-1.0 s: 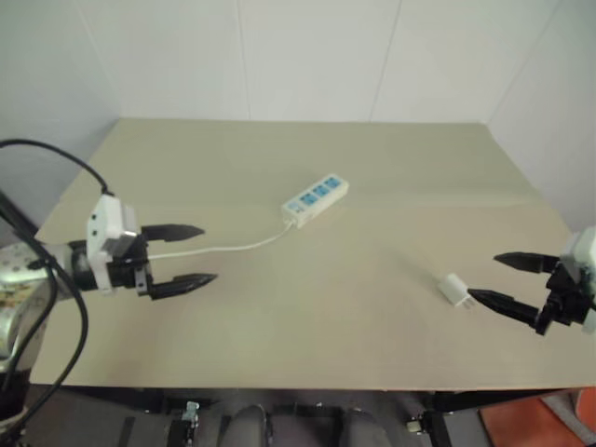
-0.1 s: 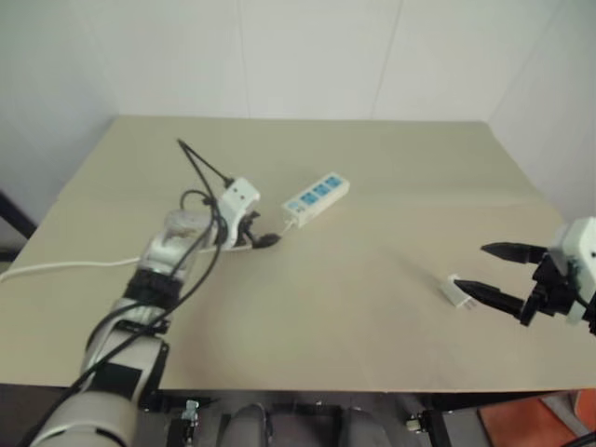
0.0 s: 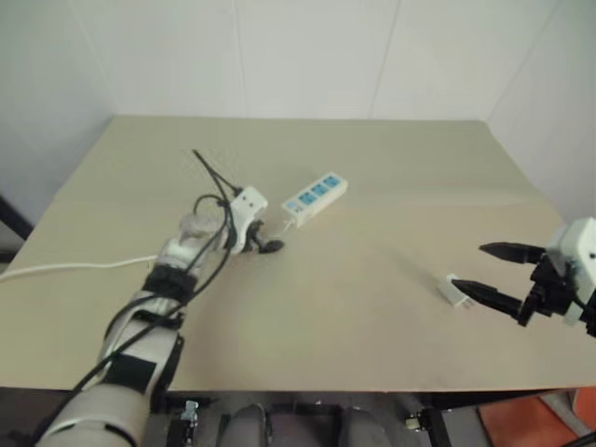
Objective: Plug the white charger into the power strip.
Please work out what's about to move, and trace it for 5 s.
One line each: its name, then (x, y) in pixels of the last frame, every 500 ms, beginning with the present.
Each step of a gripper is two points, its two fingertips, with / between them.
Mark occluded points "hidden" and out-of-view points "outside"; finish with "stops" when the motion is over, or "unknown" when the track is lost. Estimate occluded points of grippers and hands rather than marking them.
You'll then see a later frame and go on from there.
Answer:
white power strip with blue sockets: (316, 200) (319, 201) (318, 250) (312, 282) (312, 282) (312, 282) (317, 286) (332, 294) (335, 295) stops
left gripper: (265, 223)/(285, 244) (284, 230)/(290, 235) (266, 280)/(270, 286) (254, 285)/(253, 312) (288, 256)/(292, 296) (284, 267)/(287, 303) (286, 272)/(291, 305) (299, 275)/(304, 310) (302, 276)/(307, 311) (300, 278)/(305, 315) (299, 279)/(304, 317)
right gripper: (479, 247)/(451, 280) (478, 248)/(450, 282) (478, 250)/(451, 285) (469, 253)/(443, 289) (469, 247)/(443, 282) (465, 248)/(439, 283) (467, 235)/(442, 271) (439, 233)/(432, 244) (436, 270)/(432, 278) (444, 276)/(429, 290) (444, 278)/(436, 288)

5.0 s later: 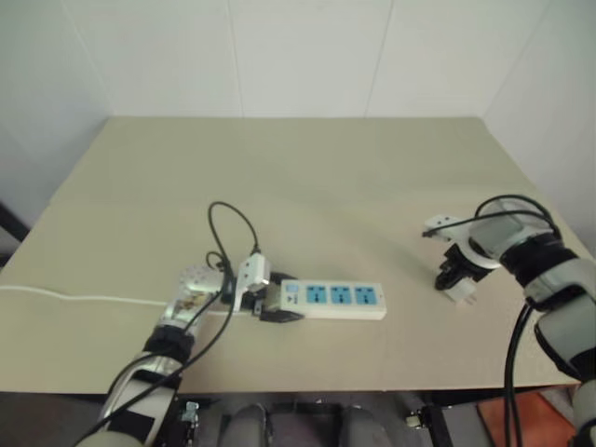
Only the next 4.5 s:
white charger: (459, 289) (393, 179) (332, 250) (321, 267) (315, 278) (317, 282) stops
left gripper: (299, 279)/(304, 317) (302, 280)/(307, 318) (297, 280)/(303, 317) (297, 281)/(303, 317) (297, 282)/(303, 318) (299, 283)/(304, 319) (300, 284)/(305, 320) (279, 277)/(282, 315) (254, 267)/(253, 309) (226, 258)/(223, 301)
right gripper: (444, 278)/(436, 288) (380, 164)/(373, 169) (325, 230)/(319, 245) (312, 250)/(307, 266) (304, 264)/(300, 279) (306, 268)/(303, 285) (308, 273)/(305, 290) (350, 267)/(346, 291) (401, 259)/(396, 293) (453, 255)/(443, 295)

